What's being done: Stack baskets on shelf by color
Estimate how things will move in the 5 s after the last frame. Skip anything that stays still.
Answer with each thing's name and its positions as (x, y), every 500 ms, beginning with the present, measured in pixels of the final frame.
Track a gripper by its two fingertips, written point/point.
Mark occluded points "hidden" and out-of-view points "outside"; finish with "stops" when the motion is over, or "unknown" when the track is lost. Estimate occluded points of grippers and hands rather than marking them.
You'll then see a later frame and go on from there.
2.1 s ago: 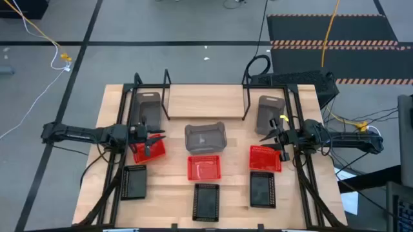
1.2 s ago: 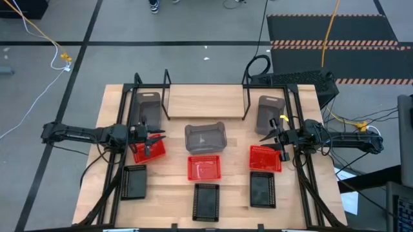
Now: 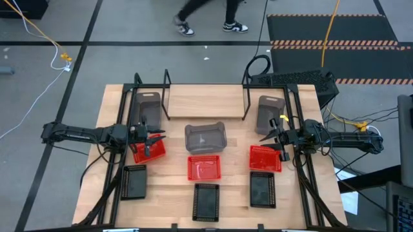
gray plastic basket: (270, 115) (270, 115) (270, 115) (270, 115) (270, 115) (270, 115) (273, 113) (280, 109) (268, 103) (252, 96) (236, 90)
robot's left gripper: (165, 132)/(166, 137) (164, 127)/(165, 132) (164, 125)/(165, 130) (163, 124)/(164, 128) (162, 122)/(163, 126) (161, 120)/(162, 125) stops
robot's right gripper: (259, 147)/(259, 143) (258, 133)/(257, 130) (250, 122)/(252, 117) (256, 127)/(259, 121) (264, 137)/(267, 131) (262, 133)/(265, 127) (256, 129)/(259, 124) (260, 124)/(261, 124) (250, 88)/(250, 88) (211, 99)/(211, 99) (219, 105)/(219, 105)

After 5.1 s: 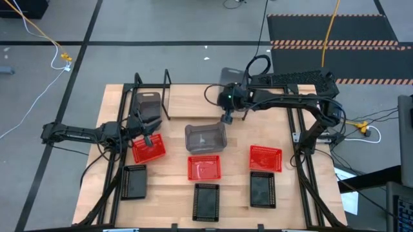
gray plastic basket: (232, 88) (233, 91) (232, 94) stops
gray plastic basket: (206, 138) (206, 138) (206, 138) (206, 138) (206, 138) (206, 138) (206, 138) (206, 138) (206, 138) (207, 138) (213, 116)
robot's right gripper: (219, 104)/(219, 104) (220, 106)/(220, 106) (220, 108)/(220, 105) (217, 110)/(217, 110) (217, 108)/(217, 108) (217, 107)/(218, 104) (219, 121)/(217, 115) (224, 137)/(221, 134) (227, 133)/(223, 131) (224, 134)/(220, 132) (225, 139)/(225, 139)

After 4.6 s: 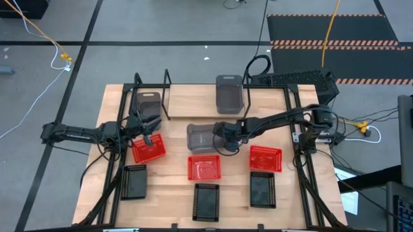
gray plastic basket: (207, 138) (214, 110) (221, 82) (227, 78) (229, 84) (230, 85) (230, 87) (230, 87) (231, 88) (232, 92) (232, 93)
robot's right gripper: (225, 134)/(221, 133) (223, 144)/(223, 143) (219, 109)/(219, 109) (227, 97)/(227, 97) (233, 105)/(233, 105) (232, 105)/(232, 105) (232, 106)/(232, 105) (235, 100)/(236, 98) (237, 106)/(237, 104) (233, 110)/(233, 105) (225, 107)/(226, 100)

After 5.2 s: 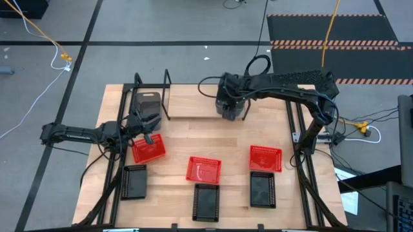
gray plastic basket: (147, 112) (147, 112) (147, 112) (147, 112) (147, 112) (147, 112) (147, 112) (145, 112) (139, 111) (130, 108) (159, 103)
robot's left gripper: (159, 115)/(161, 119) (159, 115)/(161, 118) (159, 115)/(161, 118) (159, 115)/(161, 119) (159, 115)/(161, 119) (157, 113)/(160, 116) (152, 120)/(155, 123) (153, 123)/(156, 126) (155, 124)/(155, 124) (149, 112)/(149, 112) (176, 117)/(176, 117)
robot's right gripper: (222, 109)/(224, 101) (225, 112)/(225, 109) (225, 111)/(225, 111) (226, 110)/(226, 110) (224, 109)/(224, 107) (224, 109)/(225, 103) (222, 131)/(221, 125) (222, 133)/(222, 127) (222, 134)/(222, 128) (223, 138)/(222, 131) (222, 147)/(220, 141)

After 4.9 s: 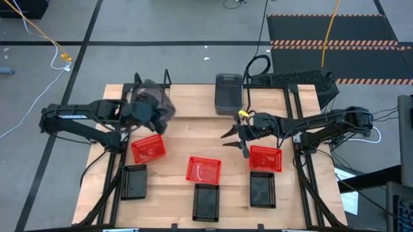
gray plastic basket: (153, 102) (184, 107) (207, 90) (222, 79) (227, 83) (232, 87) stops
robot's left gripper: (168, 112)/(168, 112) (201, 135)/(201, 135) (214, 105)/(214, 105) (236, 96)/(236, 96) (234, 97)/(234, 98) (231, 93)/(232, 100) (210, 94)/(212, 102) (188, 120)/(189, 128) (182, 129)/(183, 136) stops
robot's right gripper: (222, 145)/(220, 138) (222, 148)/(220, 141) (237, 135)/(238, 129) (245, 129)/(247, 123) (249, 129)/(251, 123) (249, 129)/(251, 124) (244, 129)/(246, 123) (231, 110)/(234, 103) (228, 99)/(229, 92) (234, 107)/(234, 101) (233, 103)/(233, 103)

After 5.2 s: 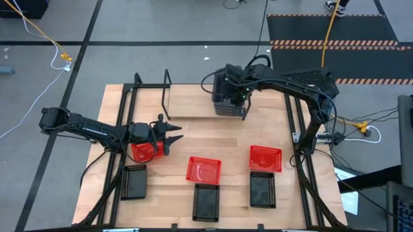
robot's right gripper: (231, 102)/(231, 102) (228, 99)/(228, 99) (233, 105)/(233, 105) (234, 108)/(234, 108) (235, 107)/(235, 106) (235, 105)/(235, 100) (240, 124)/(238, 115) (260, 158)/(255, 151) (283, 157)/(277, 151) (282, 160)/(277, 155) (273, 162)/(270, 158)

